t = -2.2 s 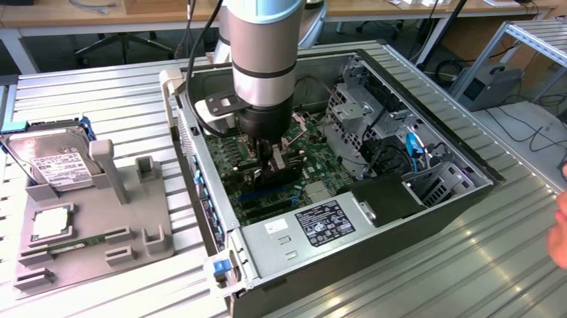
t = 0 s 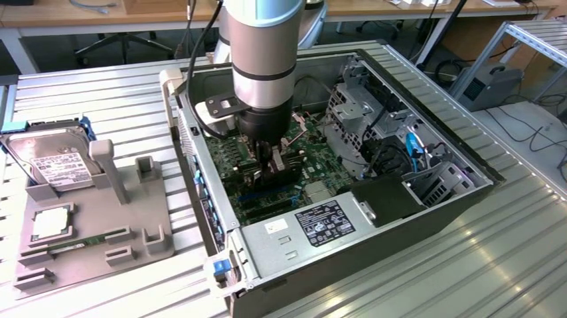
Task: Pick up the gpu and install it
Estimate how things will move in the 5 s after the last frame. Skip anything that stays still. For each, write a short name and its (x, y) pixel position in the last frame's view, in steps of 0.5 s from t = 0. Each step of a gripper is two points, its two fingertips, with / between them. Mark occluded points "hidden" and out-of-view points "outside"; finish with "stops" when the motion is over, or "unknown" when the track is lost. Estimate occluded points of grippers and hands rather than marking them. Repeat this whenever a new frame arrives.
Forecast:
gripper: (263, 173)/(266, 180) (262, 171)/(267, 182) (263, 168)/(268, 178) (263, 162)/(269, 172) (264, 157)/(269, 167) (275, 159)/(276, 161) (285, 157)/(285, 158) (287, 157)/(288, 157) (280, 159)/(280, 159) (278, 160)/(278, 160) (268, 164)/(268, 164)

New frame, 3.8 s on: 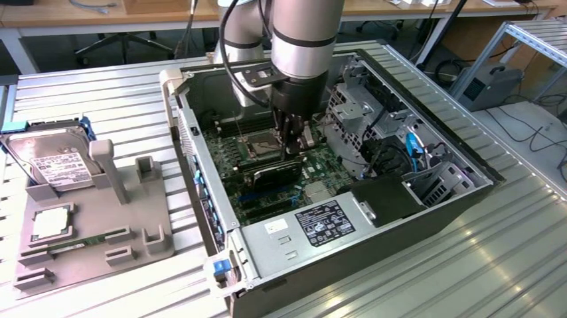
gripper: (286, 157)/(286, 158) (279, 159)/(280, 160) (273, 162)/(273, 163) (260, 166)/(260, 167) (250, 170)/(250, 170) (247, 172)/(247, 173) (246, 175)/(246, 175) (247, 174)/(247, 174) (249, 169)/(249, 169) (256, 167)/(256, 168) (262, 166)/(263, 166)

